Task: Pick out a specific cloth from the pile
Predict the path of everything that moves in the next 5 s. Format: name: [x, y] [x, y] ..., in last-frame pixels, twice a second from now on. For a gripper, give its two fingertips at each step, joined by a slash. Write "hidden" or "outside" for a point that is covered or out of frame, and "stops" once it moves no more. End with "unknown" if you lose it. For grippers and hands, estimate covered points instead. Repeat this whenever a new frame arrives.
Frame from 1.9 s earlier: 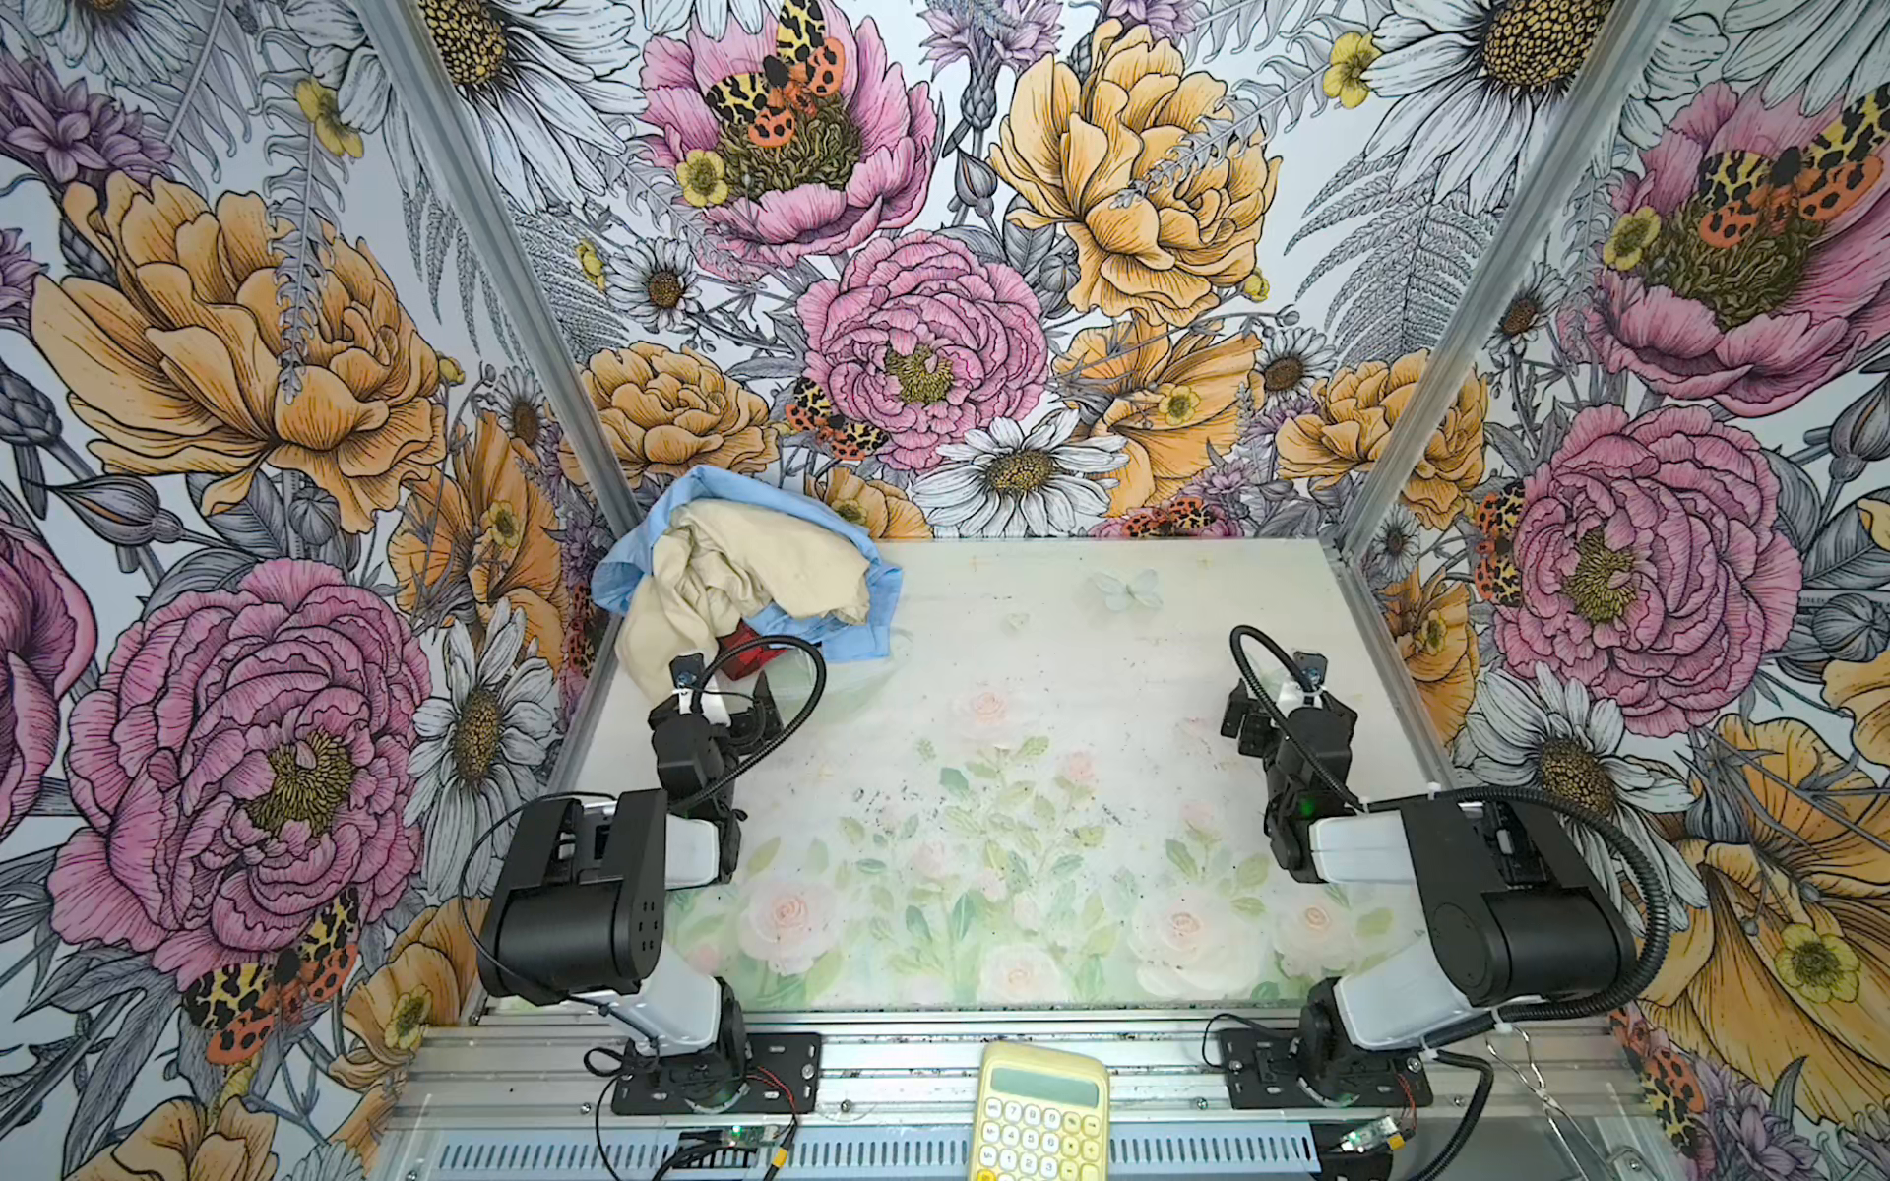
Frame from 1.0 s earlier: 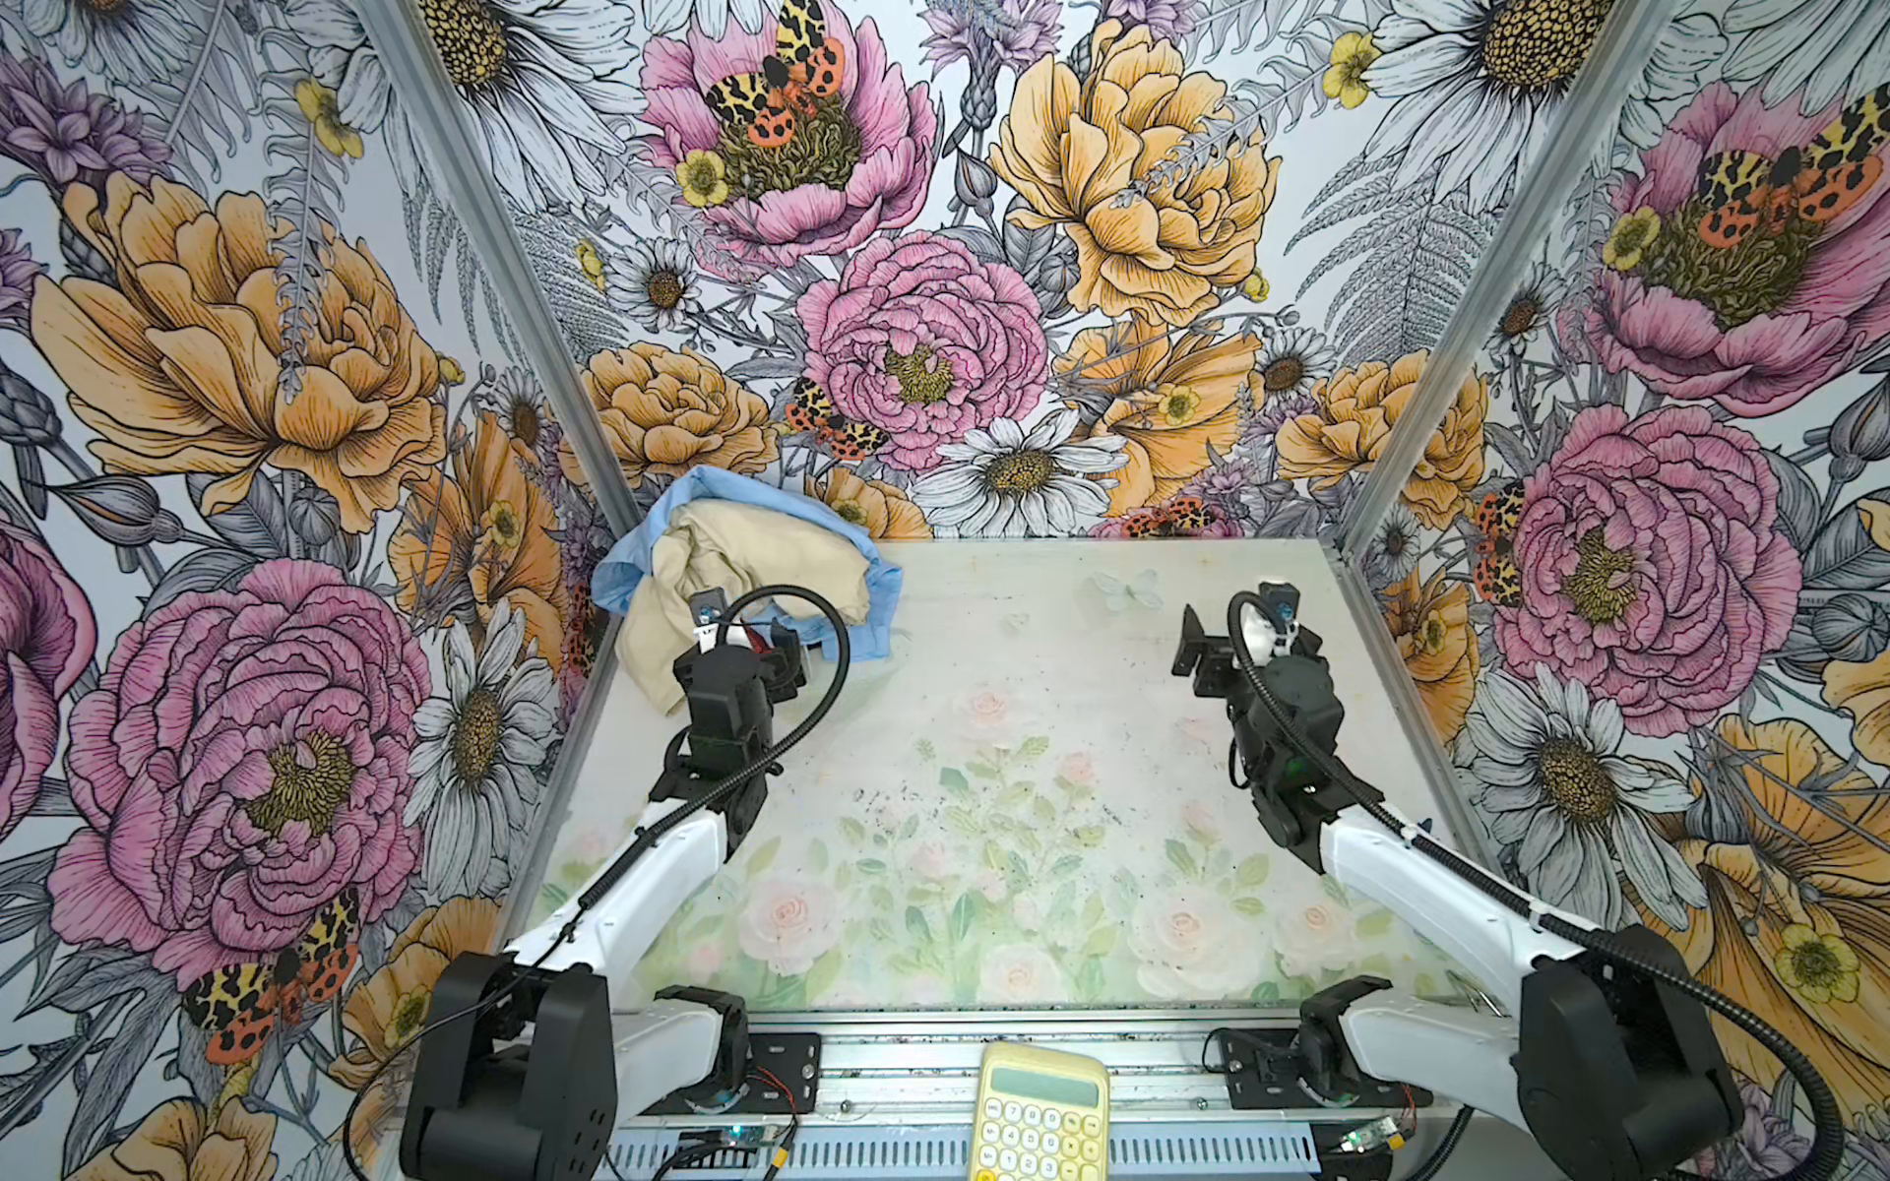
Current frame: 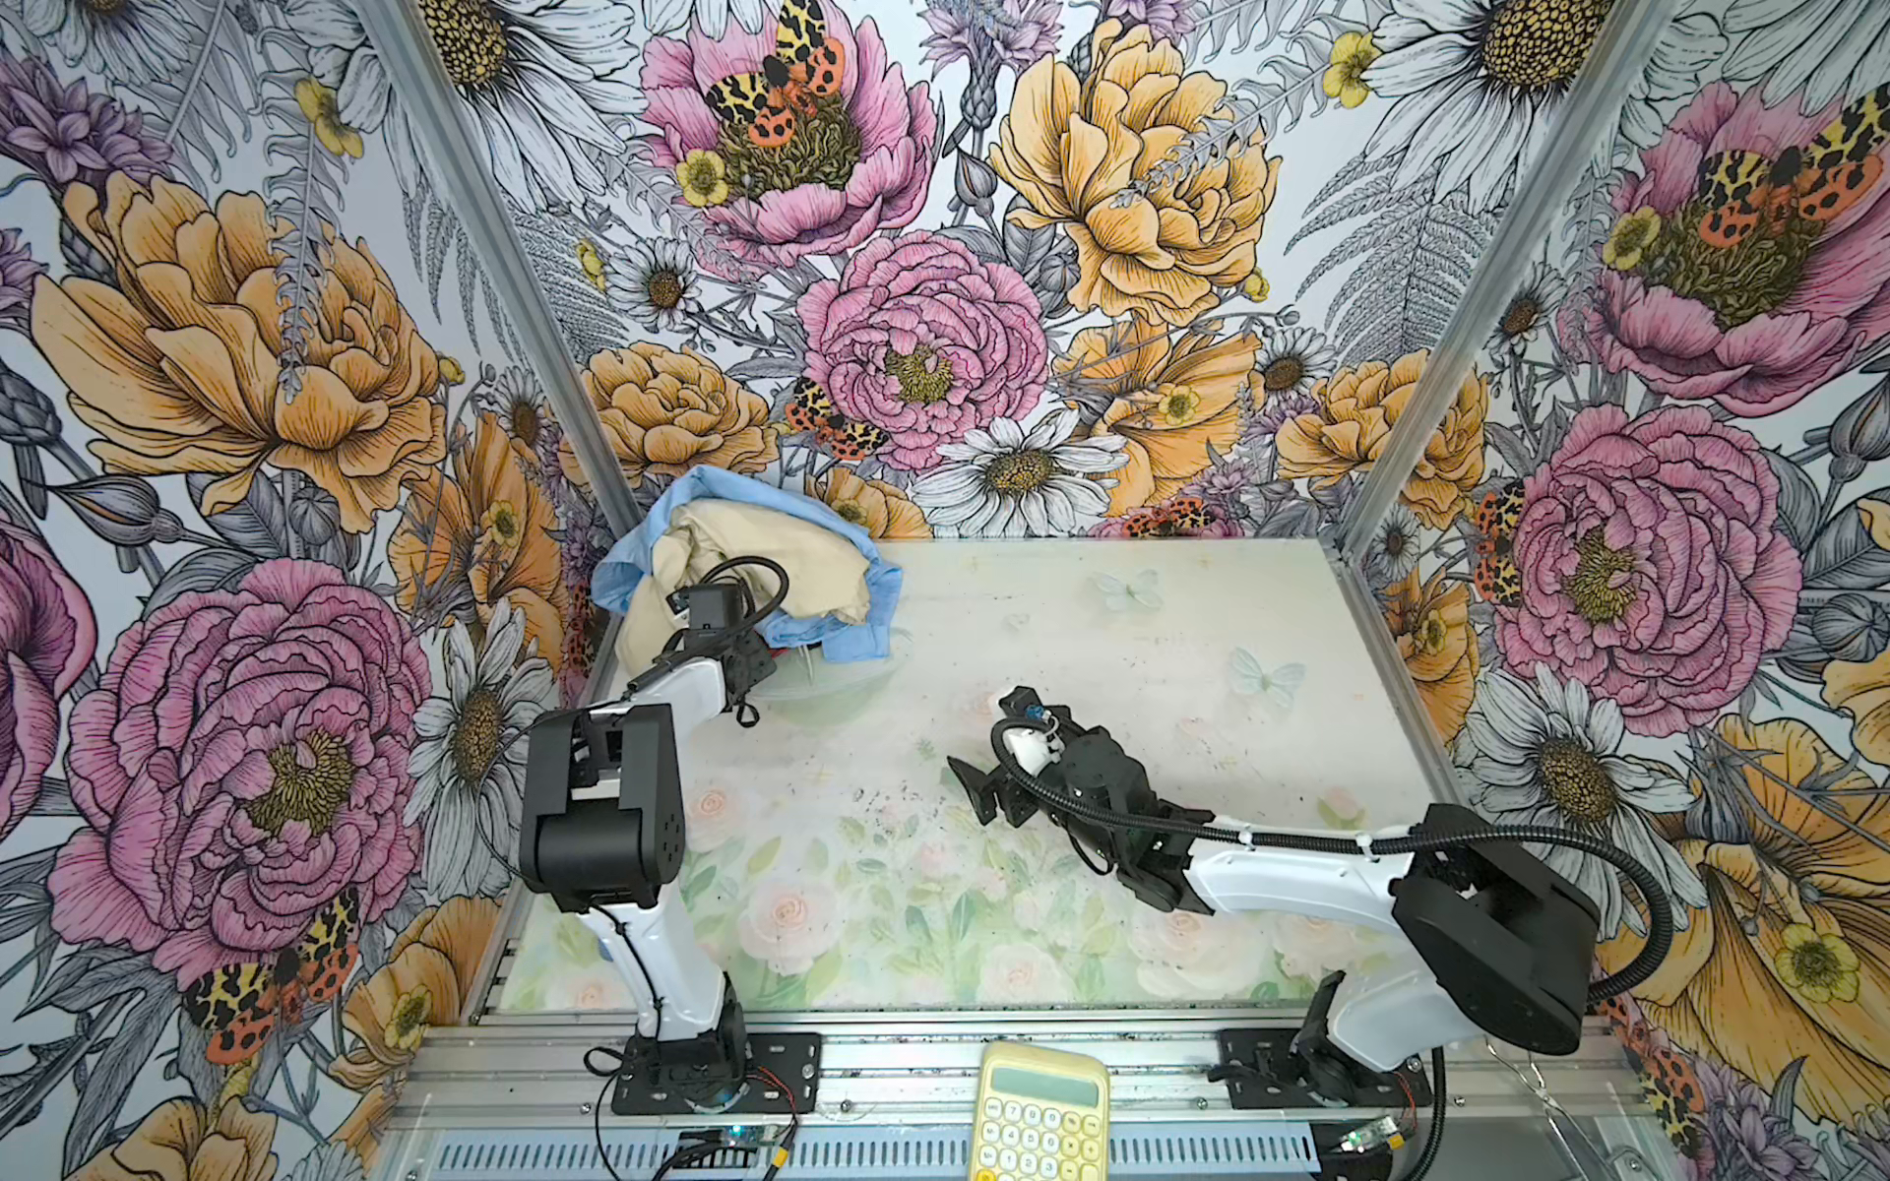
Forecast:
red and black plaid shirt: [750, 629] [750, 629] hidden hidden [756, 623] [747, 586] [794, 531] [1039, 618] [1076, 692] stops
beige cloth: [729, 585] [729, 585] [729, 585] [729, 585] [740, 580] [758, 554] [717, 553] stops
left gripper: [703, 626]/[756, 629] [689, 626]/[742, 629] [710, 620]/[747, 623] [723, 623]/[747, 626] [719, 604]/[737, 607] [718, 481]/[732, 486] [903, 289]/[918, 297] [1093, 310]/[1106, 319] [985, 499]/[1013, 529] [993, 649]/[1005, 696] [995, 660]/[1003, 710]
right gripper: [948, 759]/[1013, 715] [948, 756]/[1013, 715] [951, 756]/[1013, 715] [951, 753]/[1016, 712] [953, 751]/[1016, 709] [963, 741]/[1027, 702] [1029, 701]/[1094, 684] [1126, 693]/[1192, 685] [1146, 699]/[1211, 690] [1141, 719]/[1192, 700] [1145, 733]/[1166, 722]

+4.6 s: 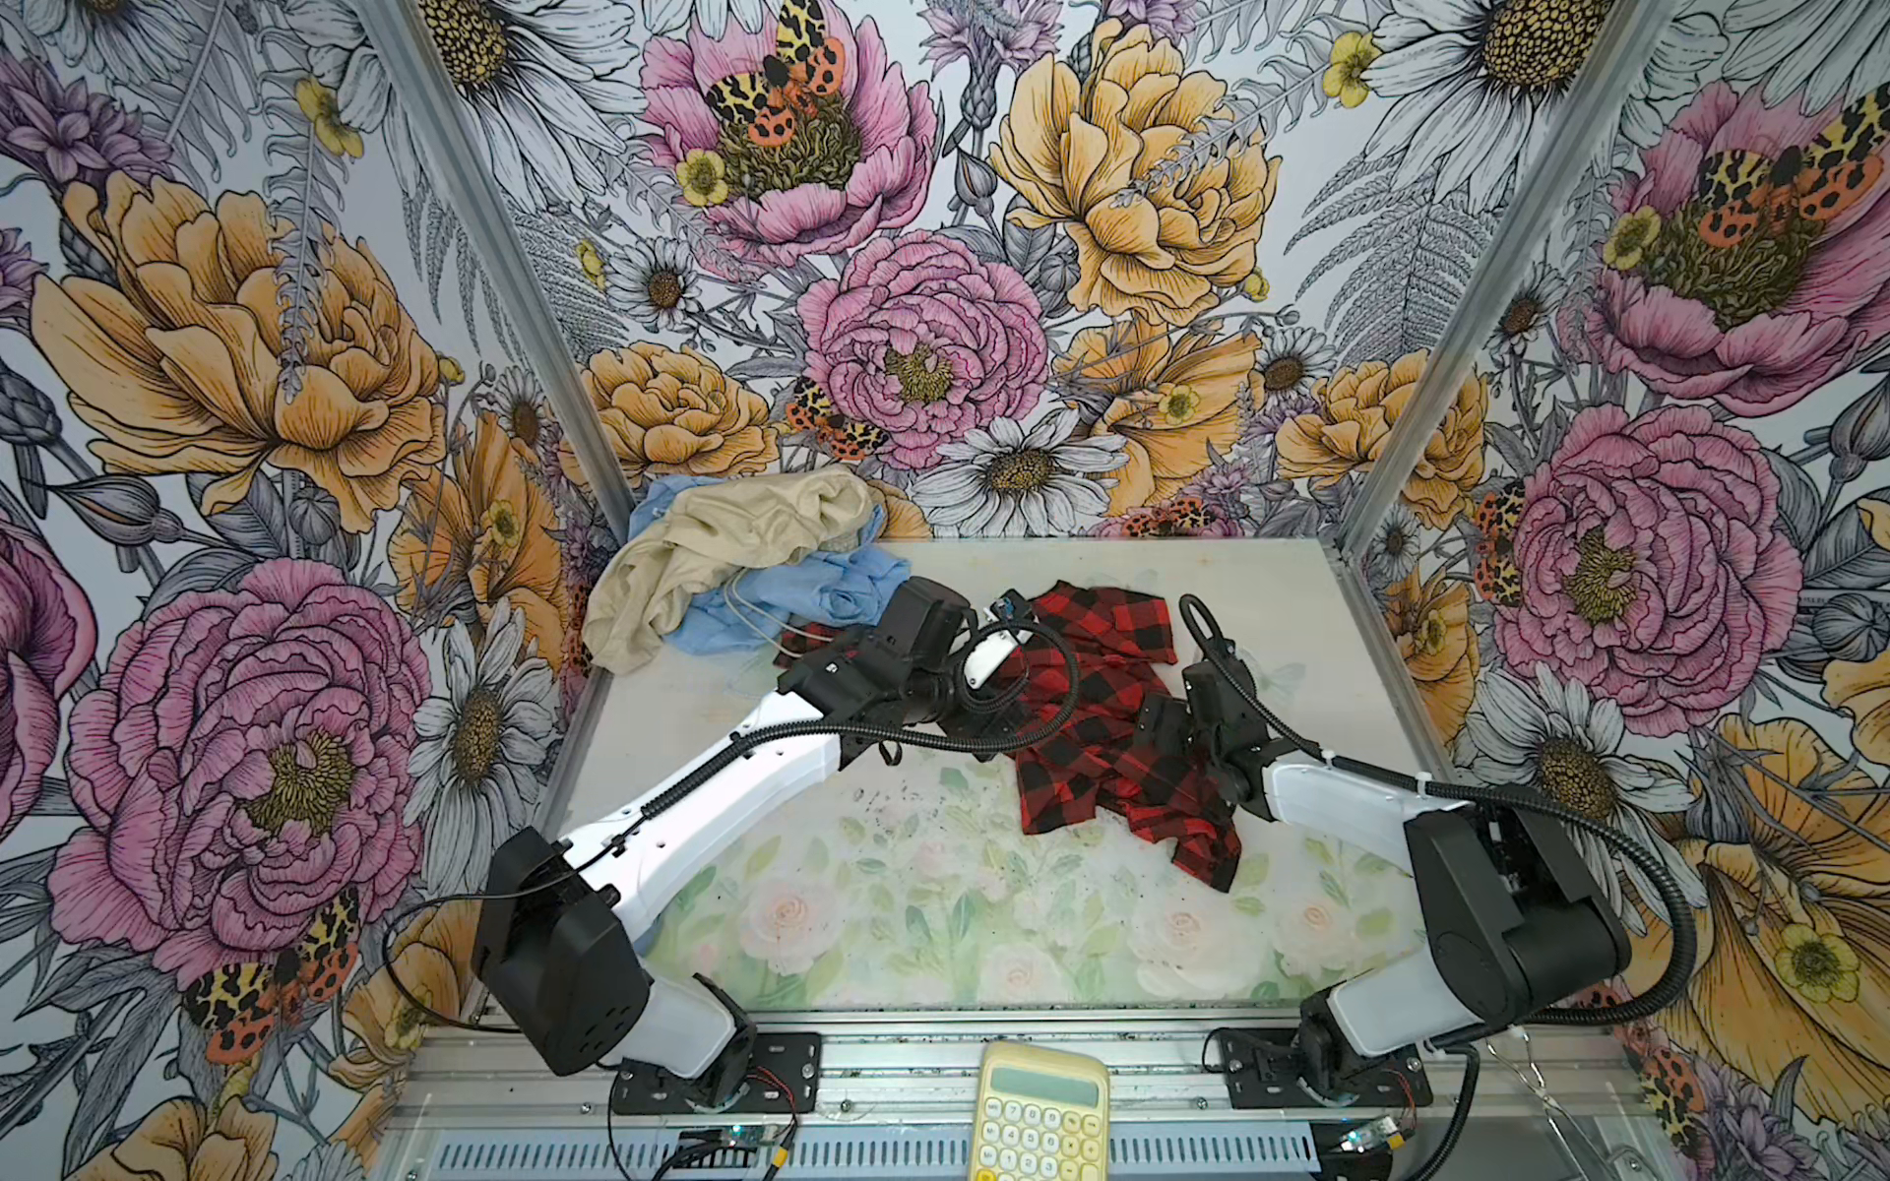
red and black plaid shirt: [1075, 703] [1075, 700] [1200, 518] [1237, 550] [1172, 592] [1200, 624] [1150, 638] stops
left gripper: [1004, 676]/[1010, 726] [992, 655]/[1001, 706] [968, 636]/[977, 688] [944, 615]/[950, 668] [949, 619]/[959, 670] [959, 631]/[979, 676] [960, 632]/[983, 676] stops
right gripper: [1140, 723]/[1187, 703] [1146, 735]/[1161, 726] [1293, 413]/[1306, 402] [1224, 415]/[1236, 405] [1198, 475]/[1210, 469] [1246, 556]/[1260, 555] [1139, 573]/[1162, 575] [1101, 598]/[1136, 604] [1120, 593]/[1154, 596] [1116, 604]/[1146, 604] [1111, 613]/[1134, 613]

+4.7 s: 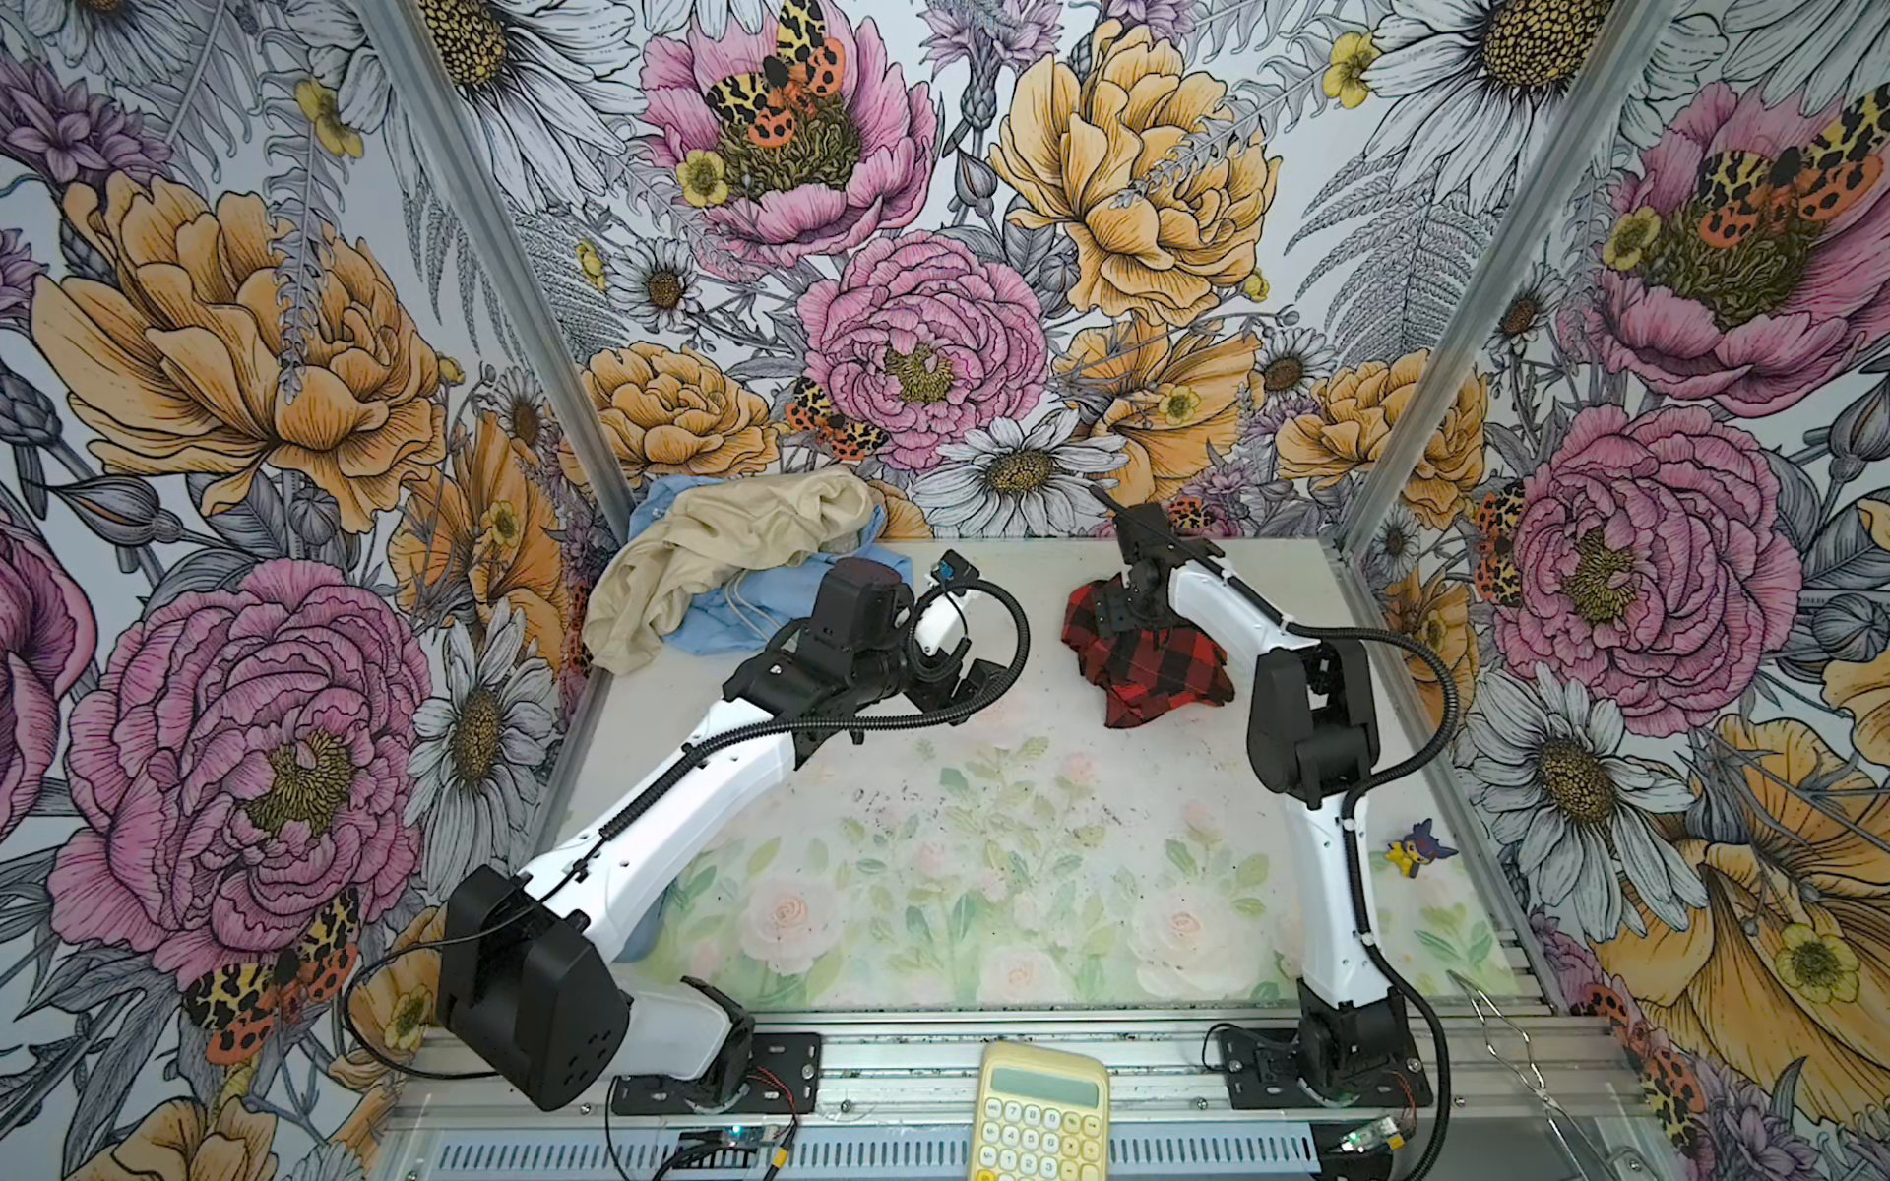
red and black plaid shirt: [1146, 647] [1144, 645] [1181, 637] [1254, 621] [1251, 632] [1246, 642] [1250, 626] [1262, 616] [1273, 617] stops
right gripper: [1105, 614]/[1131, 614] [1117, 612]/[1137, 612] [1169, 595]/[1184, 595] [1255, 552]/[1270, 552] [1237, 580]/[1265, 584] [1214, 615]/[1243, 617] [1226, 597]/[1246, 597] [1254, 583]/[1272, 583] [1259, 579]/[1285, 583] [1264, 552]/[1301, 564] [1201, 572]/[1239, 585]

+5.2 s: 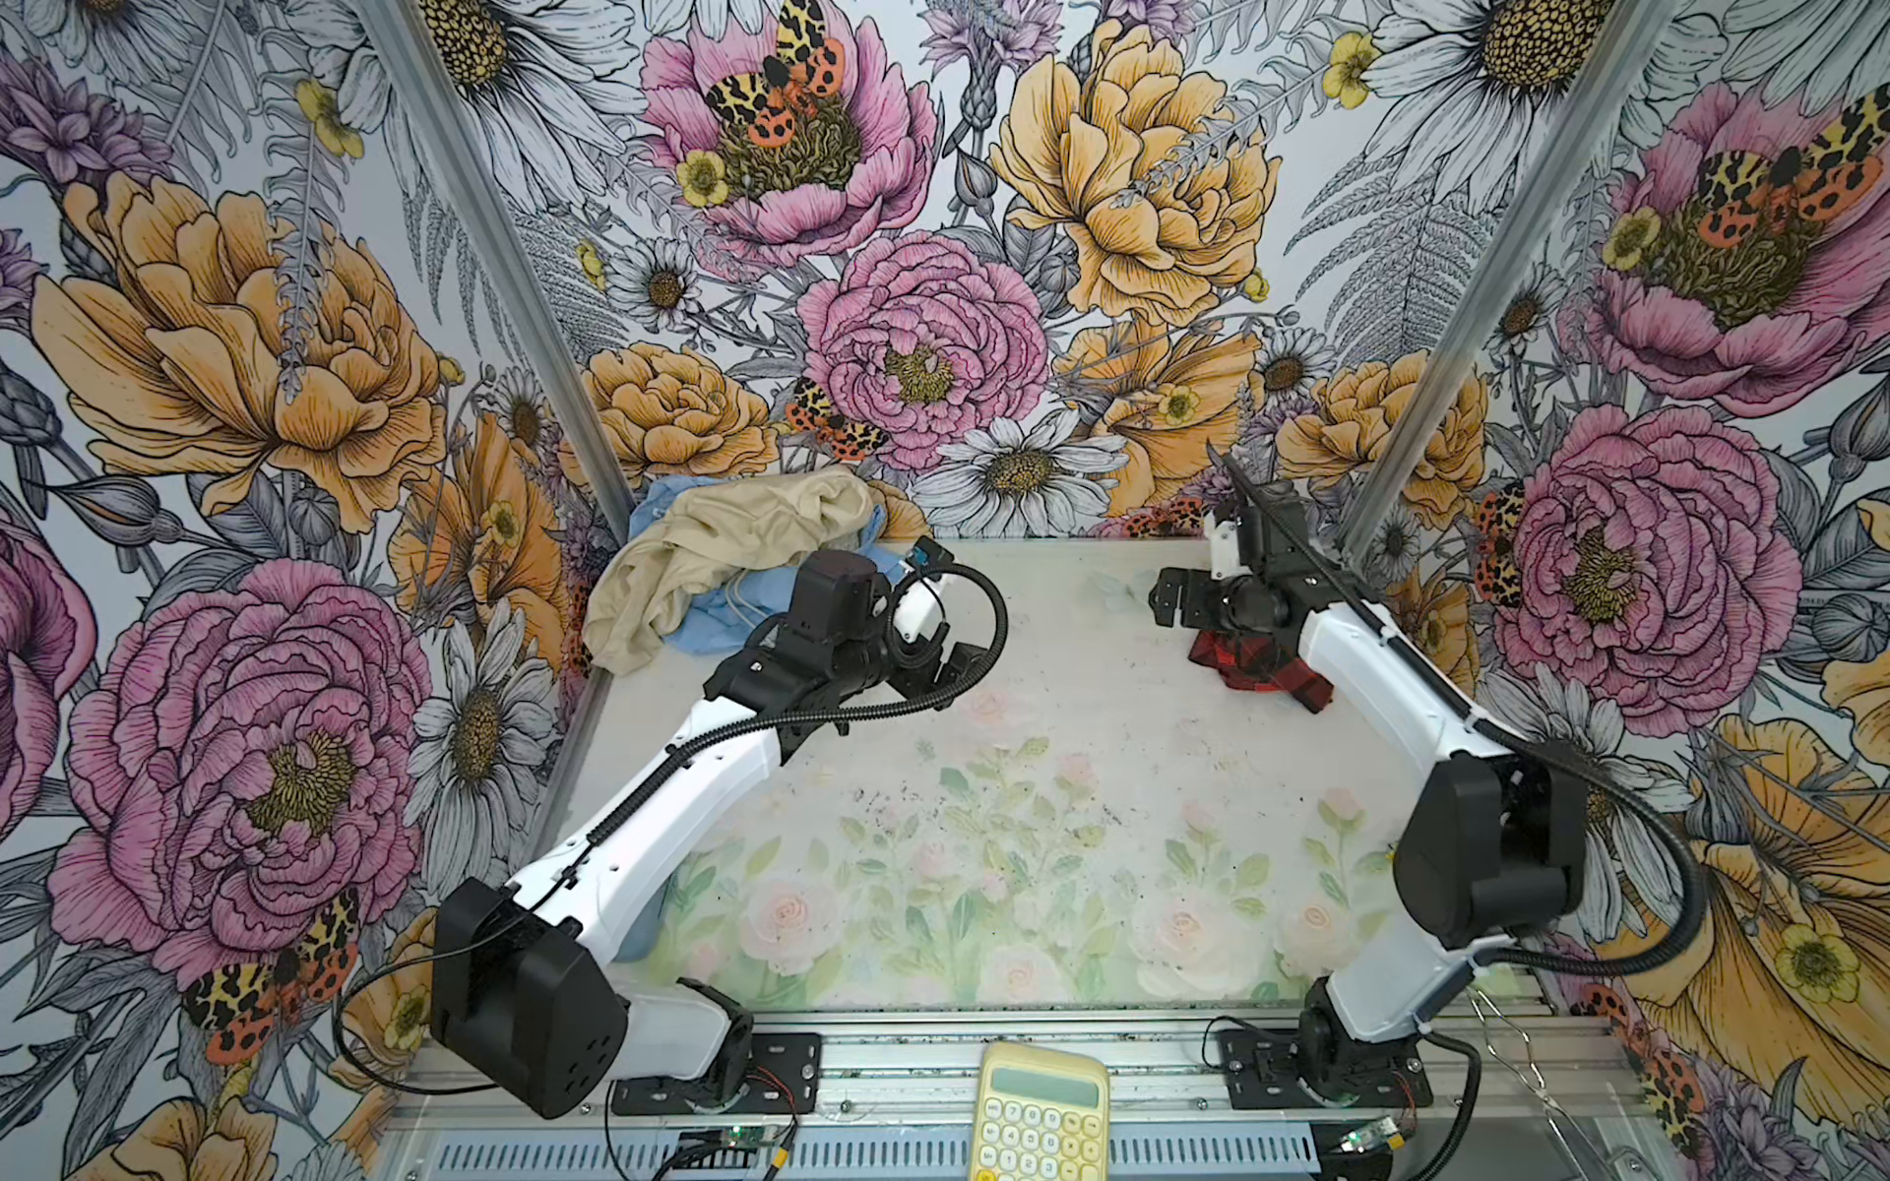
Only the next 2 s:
left gripper: [942, 620]/[969, 667] [789, 582]/[836, 599] [762, 647]/[842, 653] [706, 717]/[800, 706] [694, 703]/[785, 691]
right gripper: [1155, 593]/[1190, 605] [1217, 688]/[1288, 685] [1217, 700]/[1302, 700] [1223, 688]/[1314, 688] [1223, 688]/[1314, 688]

